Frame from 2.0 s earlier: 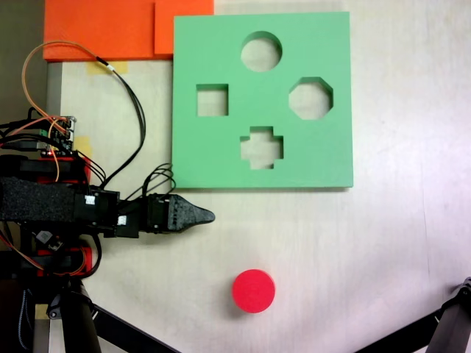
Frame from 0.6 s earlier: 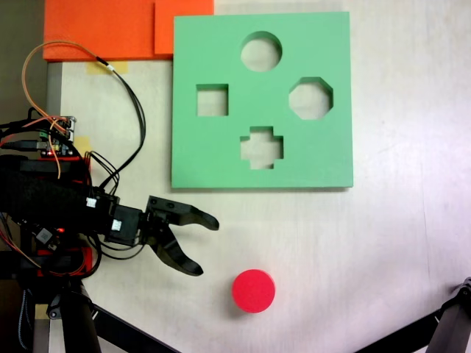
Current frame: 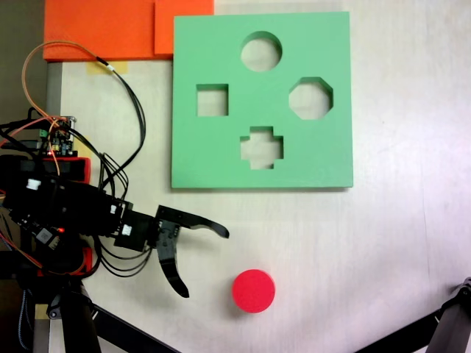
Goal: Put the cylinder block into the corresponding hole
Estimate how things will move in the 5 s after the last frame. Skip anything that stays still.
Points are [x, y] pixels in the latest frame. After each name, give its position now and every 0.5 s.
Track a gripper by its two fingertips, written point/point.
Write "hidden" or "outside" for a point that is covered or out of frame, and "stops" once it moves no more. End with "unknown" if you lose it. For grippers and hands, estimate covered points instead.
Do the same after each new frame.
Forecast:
red cylinder block: [254, 290] [254, 290] [258, 289] [264, 286] [270, 284] [267, 281] [261, 258] [259, 154] [257, 69] [256, 40] [259, 36]
gripper: [213, 277]/[215, 235] [245, 297]/[241, 249] [270, 310]/[268, 260] [280, 306]/[277, 263] [286, 298]/[284, 266] [281, 297]/[279, 265] [276, 282]/[277, 251] [281, 157]/[270, 137] [279, 62]/[255, 60] [276, 37]/[250, 40] [276, 28]/[250, 33]

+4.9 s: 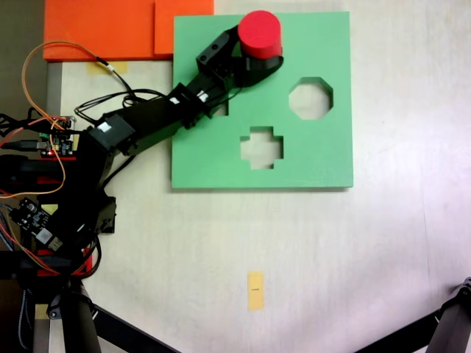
gripper: [278, 29]/[253, 33] [278, 26]/[252, 32] [279, 30]/[252, 35] [268, 51]/[233, 58] [294, 24]/[259, 28] [296, 24]/[265, 29] [290, 28]/[257, 33] [265, 62]/[232, 61] [277, 183]/[256, 176] [235, 210]/[207, 211] [210, 207]/[180, 209]

